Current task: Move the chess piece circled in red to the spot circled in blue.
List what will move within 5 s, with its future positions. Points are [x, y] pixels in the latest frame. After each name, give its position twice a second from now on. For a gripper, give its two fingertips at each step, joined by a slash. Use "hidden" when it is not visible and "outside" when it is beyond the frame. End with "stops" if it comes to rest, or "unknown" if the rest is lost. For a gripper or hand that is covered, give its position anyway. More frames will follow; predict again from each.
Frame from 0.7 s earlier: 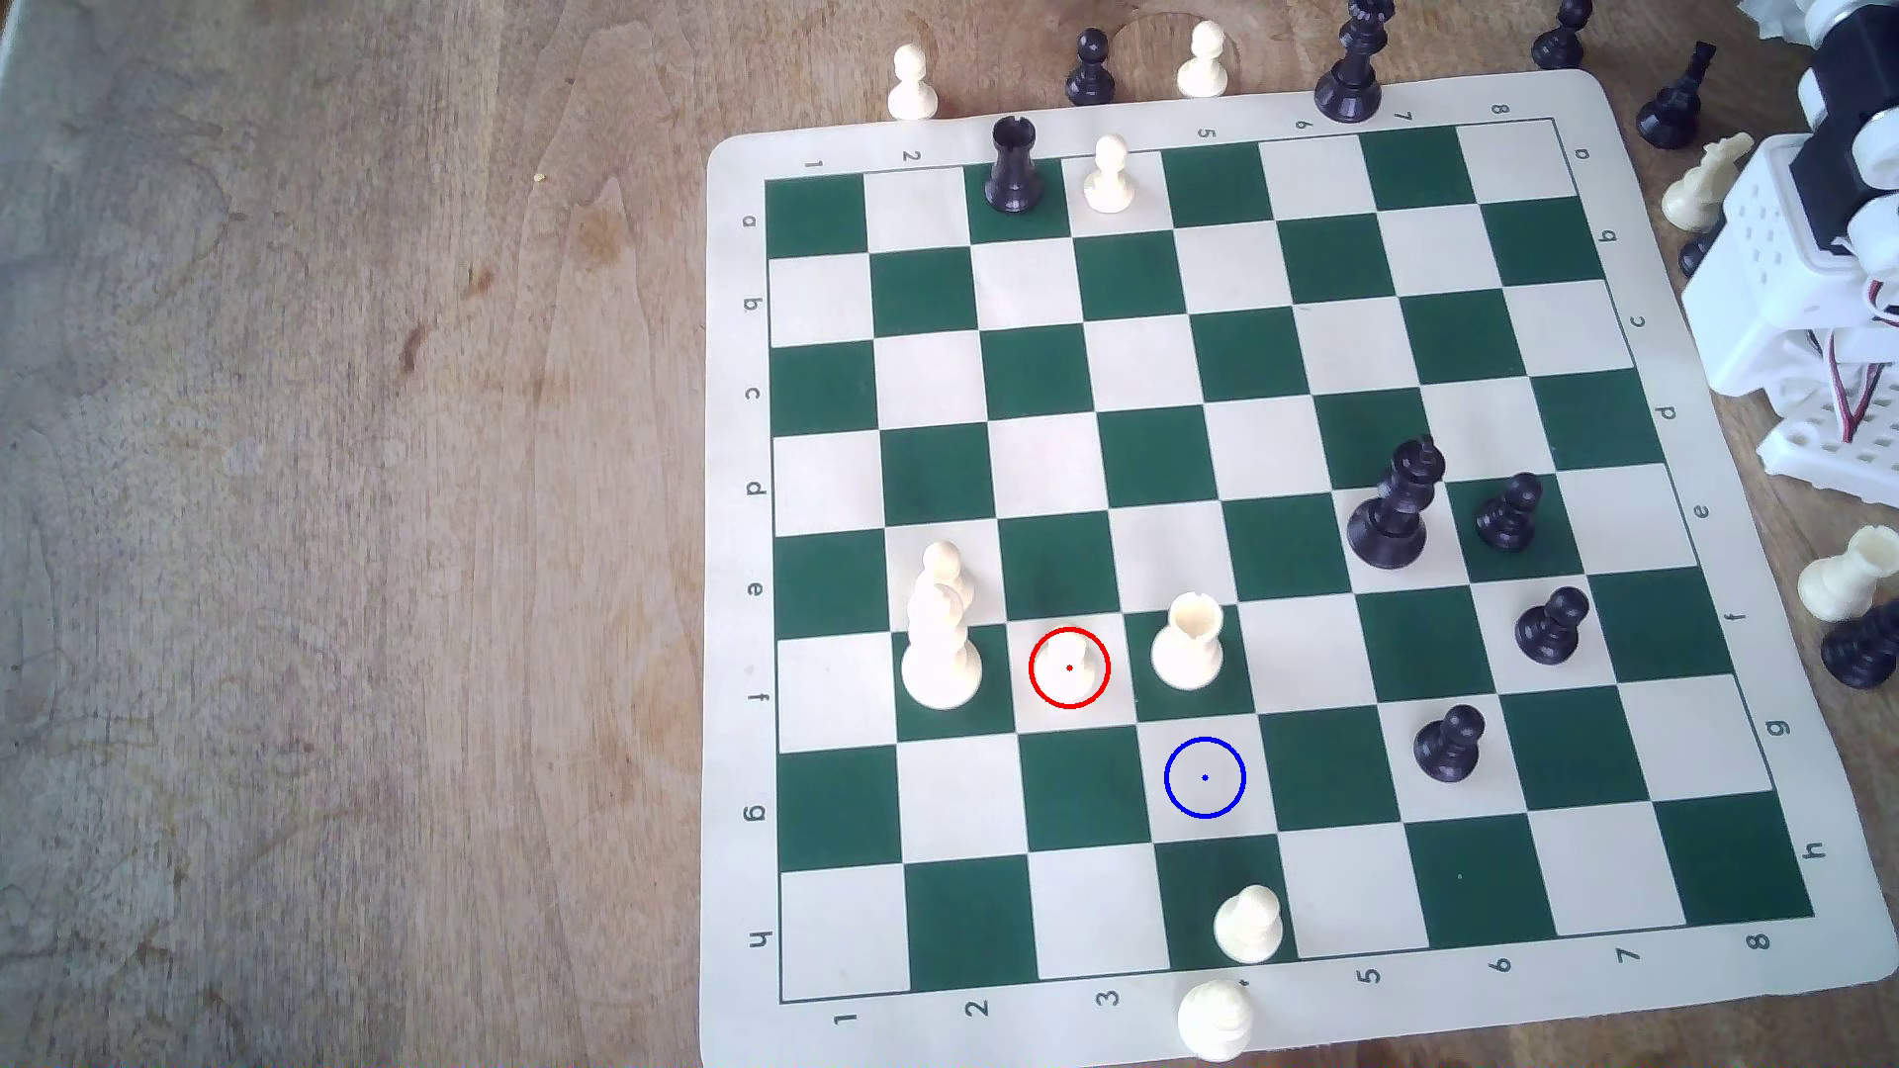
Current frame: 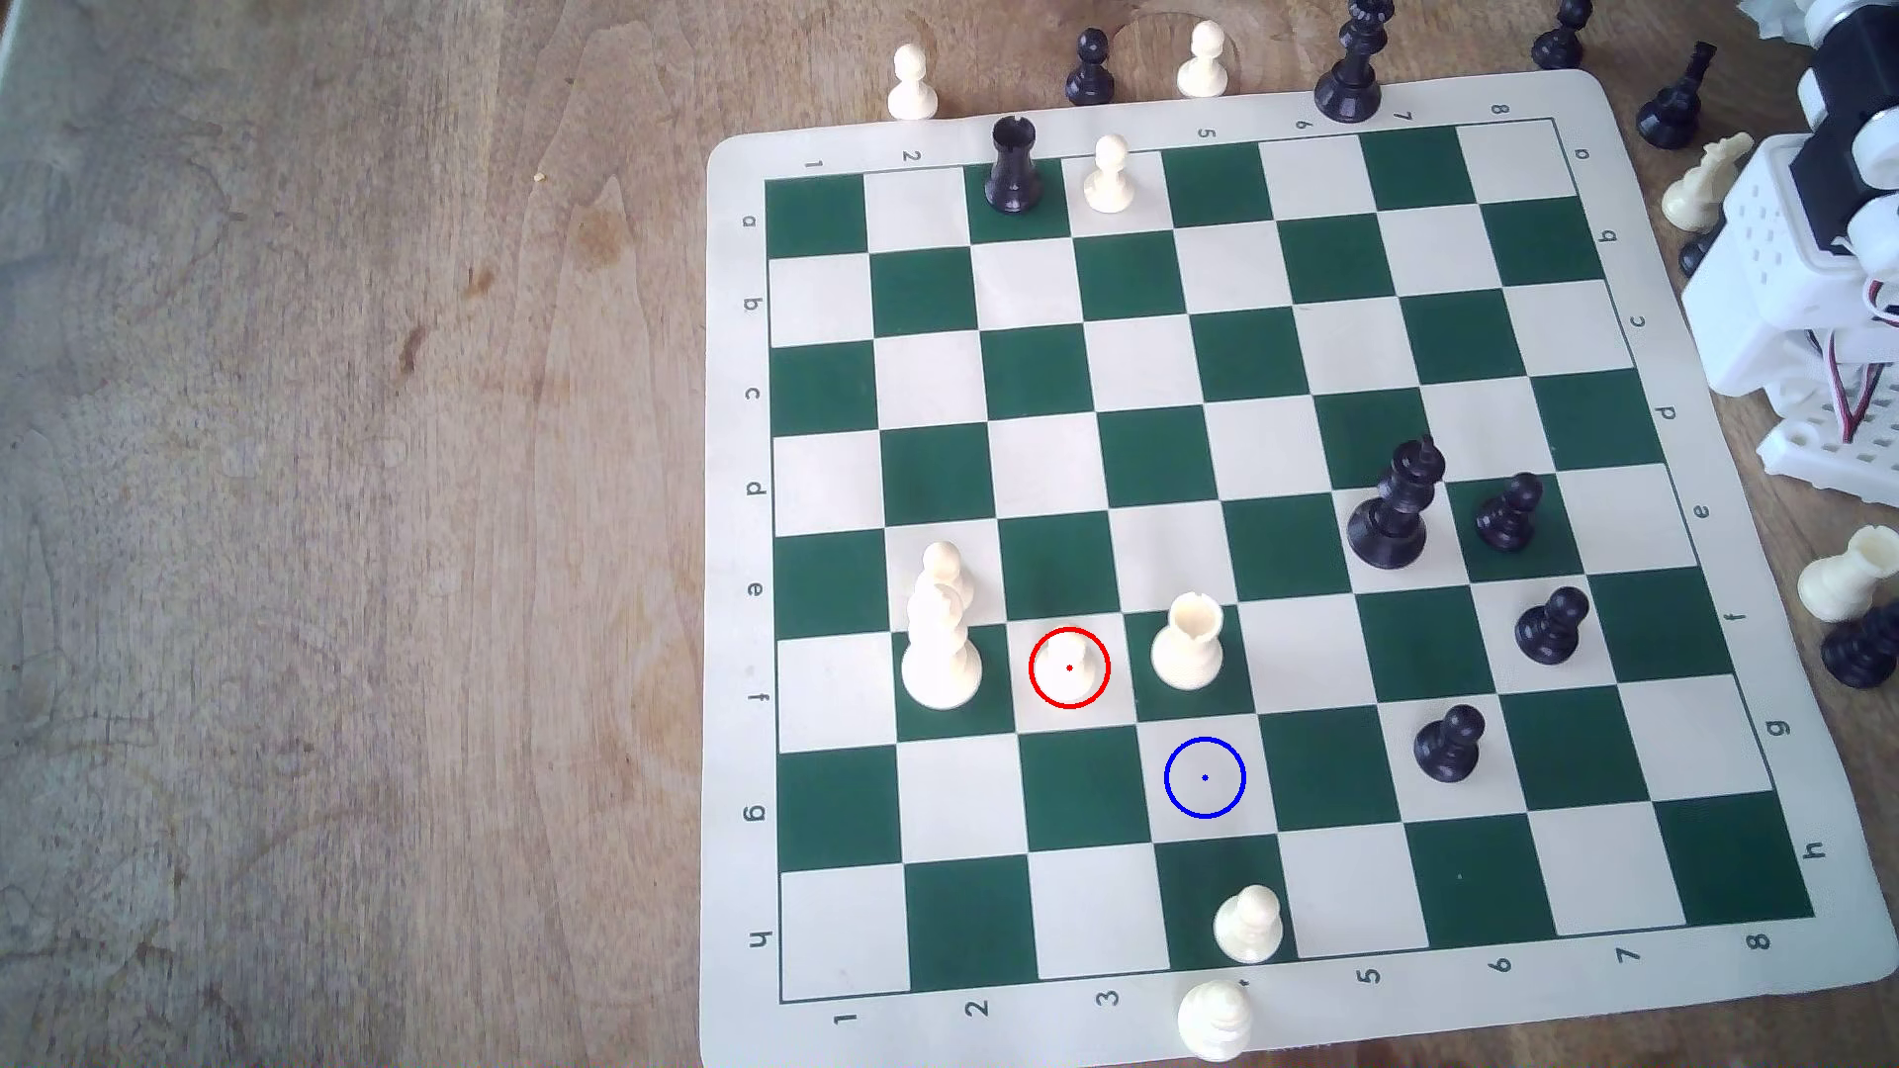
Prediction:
gripper: outside outside [1598, 238]/[1597, 238] [1305, 282]/[1298, 271] [1125, 502]/[1123, 500] [1071, 562]/[1063, 534] [1104, 631]/[1093, 594] [1070, 649]/[1062, 617] [1054, 669]/[1047, 638] stops

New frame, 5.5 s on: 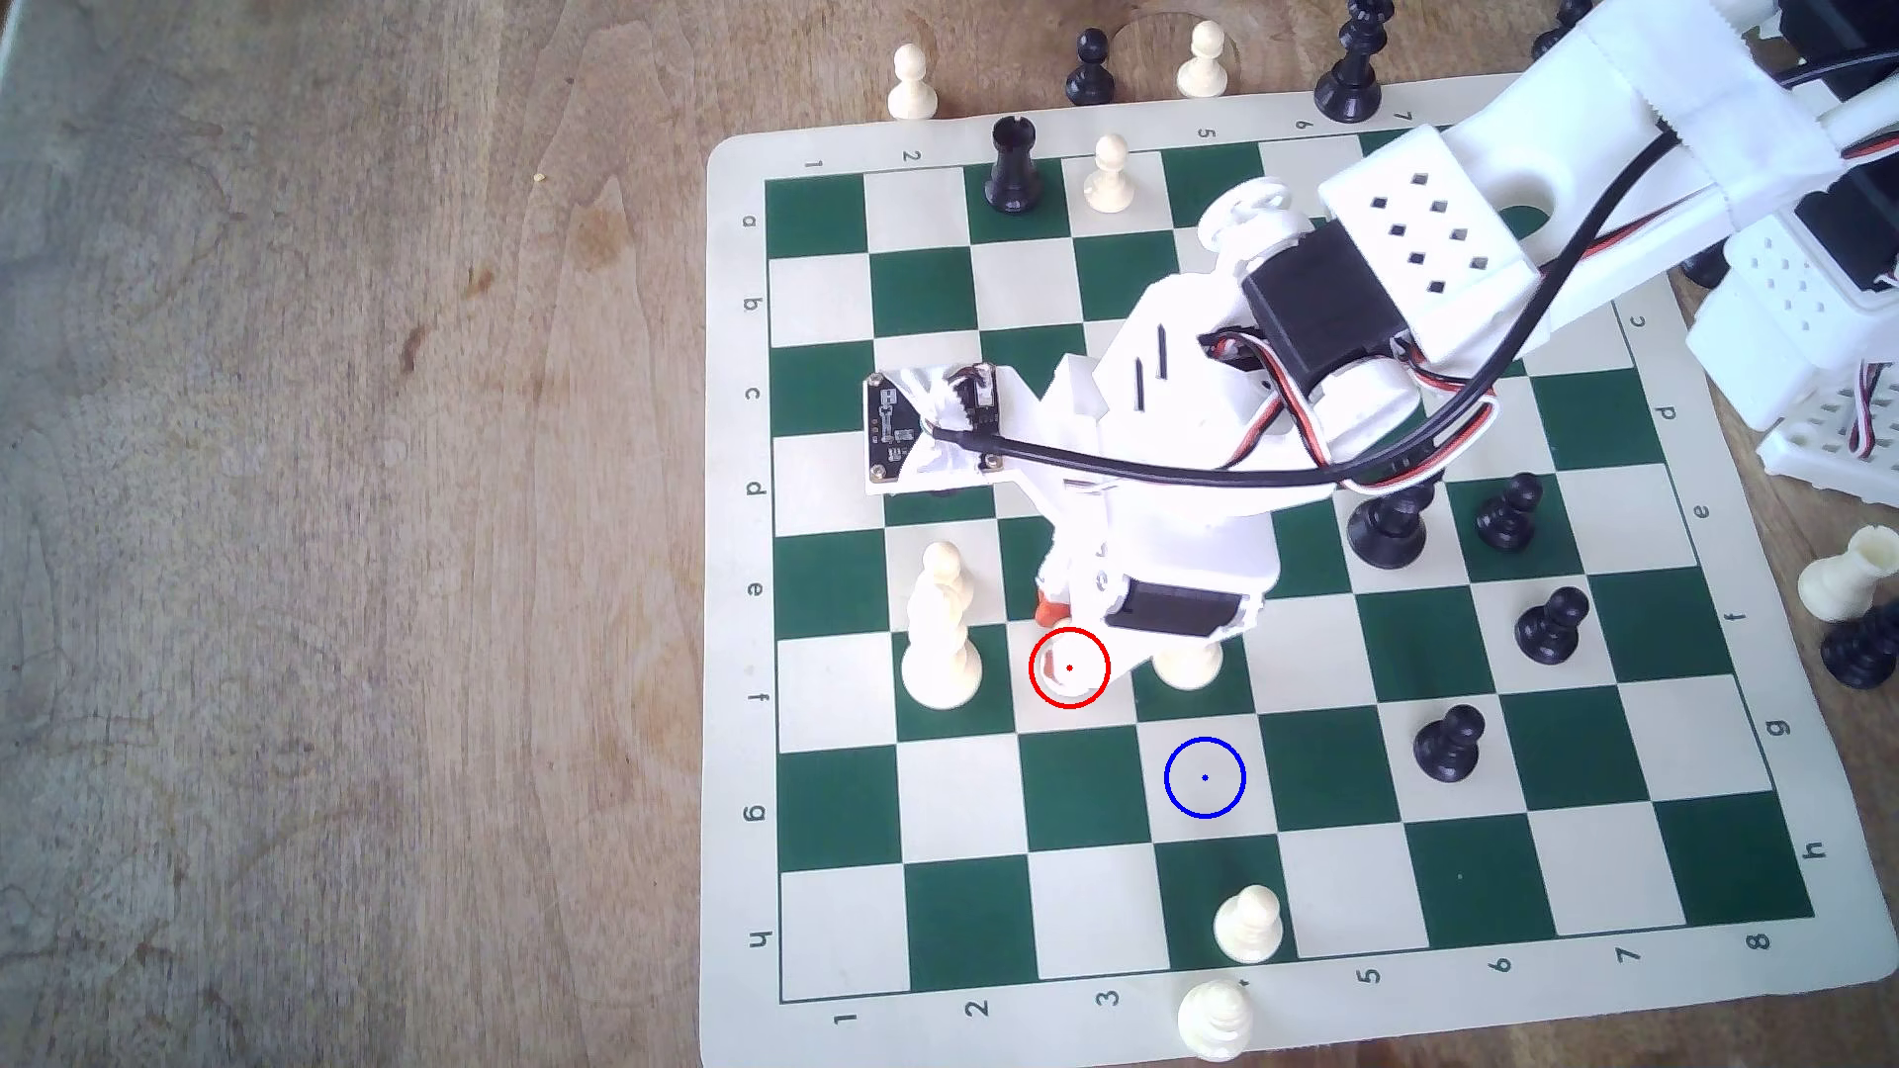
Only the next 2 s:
white pawn: [1068, 662] [1128, 694] [1187, 726] [1208, 762] [1205, 771]
gripper: [1058, 672]/[1053, 654] [1105, 585]/[1098, 564] [1232, 734]/[1222, 715] [1212, 795]/[1203, 777] [1209, 794]/[1199, 776]

